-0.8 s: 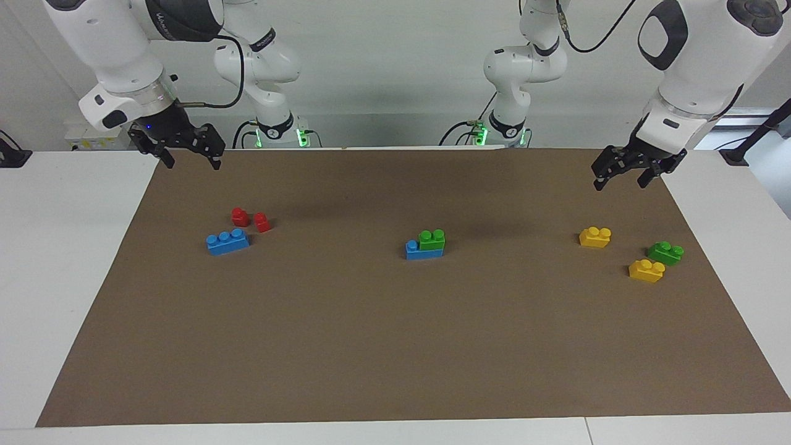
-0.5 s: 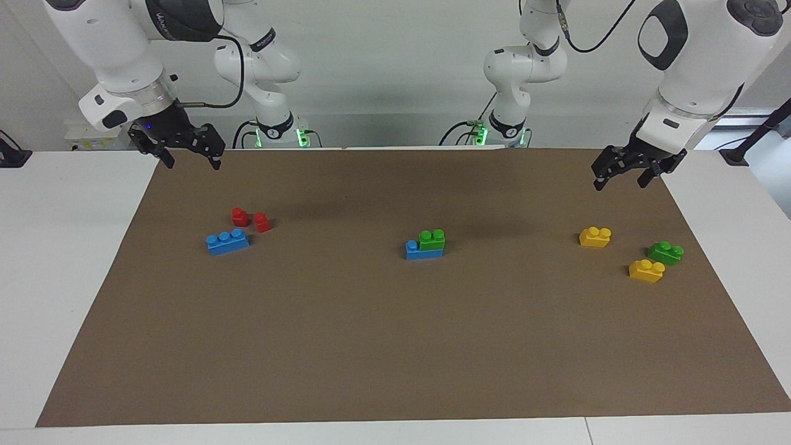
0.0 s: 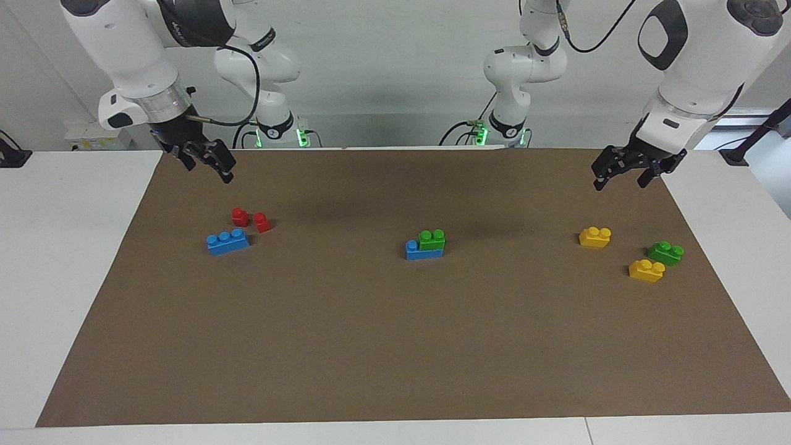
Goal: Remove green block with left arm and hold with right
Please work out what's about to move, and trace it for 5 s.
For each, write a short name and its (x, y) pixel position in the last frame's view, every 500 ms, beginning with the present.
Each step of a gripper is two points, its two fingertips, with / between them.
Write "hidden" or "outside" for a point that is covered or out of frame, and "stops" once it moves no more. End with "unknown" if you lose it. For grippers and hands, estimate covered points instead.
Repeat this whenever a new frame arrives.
robot's left gripper: (601, 186)/(642, 183) (593, 188)/(631, 181) (540, 196)/(563, 175) (504, 200)/(506, 173) (473, 211)/(465, 183) (452, 233)/(441, 206) (448, 242)/(436, 215) (446, 255)/(434, 229) (445, 256)/(433, 230) (438, 249)/(434, 239) (438, 248)/(434, 238)
robot's right gripper: (192, 168)/(228, 179) (280, 178)/(294, 204) (339, 200)/(343, 231) (365, 215)/(367, 245) (386, 227)/(387, 256) (396, 231)/(399, 259) (406, 234)/(408, 261) (409, 241)/(412, 261) (411, 247)/(413, 257) stops

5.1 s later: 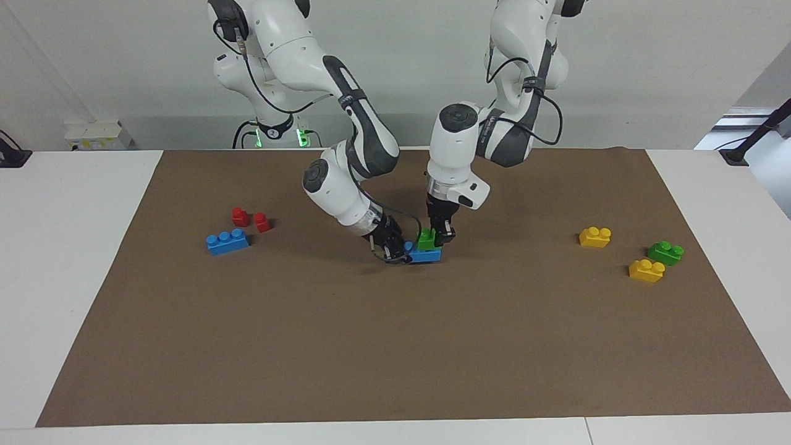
green block: (429, 239) (460, 218) (539, 227) (567, 247) (584, 265) (586, 279) stops
long blue block: (423, 252) (412, 255) (326, 261) (285, 263) (265, 266) (273, 269) stops
robot's left gripper: (439, 246)/(435, 236) (472, 224)/(467, 214) (552, 237)/(549, 226) (588, 255)/(589, 245) (593, 277)/(595, 267) (595, 291)/(597, 281) (598, 295)/(601, 281) (611, 302)/(618, 276) (618, 266)/(641, 248) (616, 213)/(650, 202) (608, 182)/(646, 176)
robot's right gripper: (408, 251)/(409, 261) (403, 255)/(404, 265) (313, 263)/(315, 274) (244, 265)/(245, 275) (253, 269)/(254, 279) (260, 263)/(262, 284) (222, 232)/(233, 257) (190, 172)/(225, 180) (170, 168)/(214, 170) (169, 175)/(214, 177) (170, 175)/(215, 176)

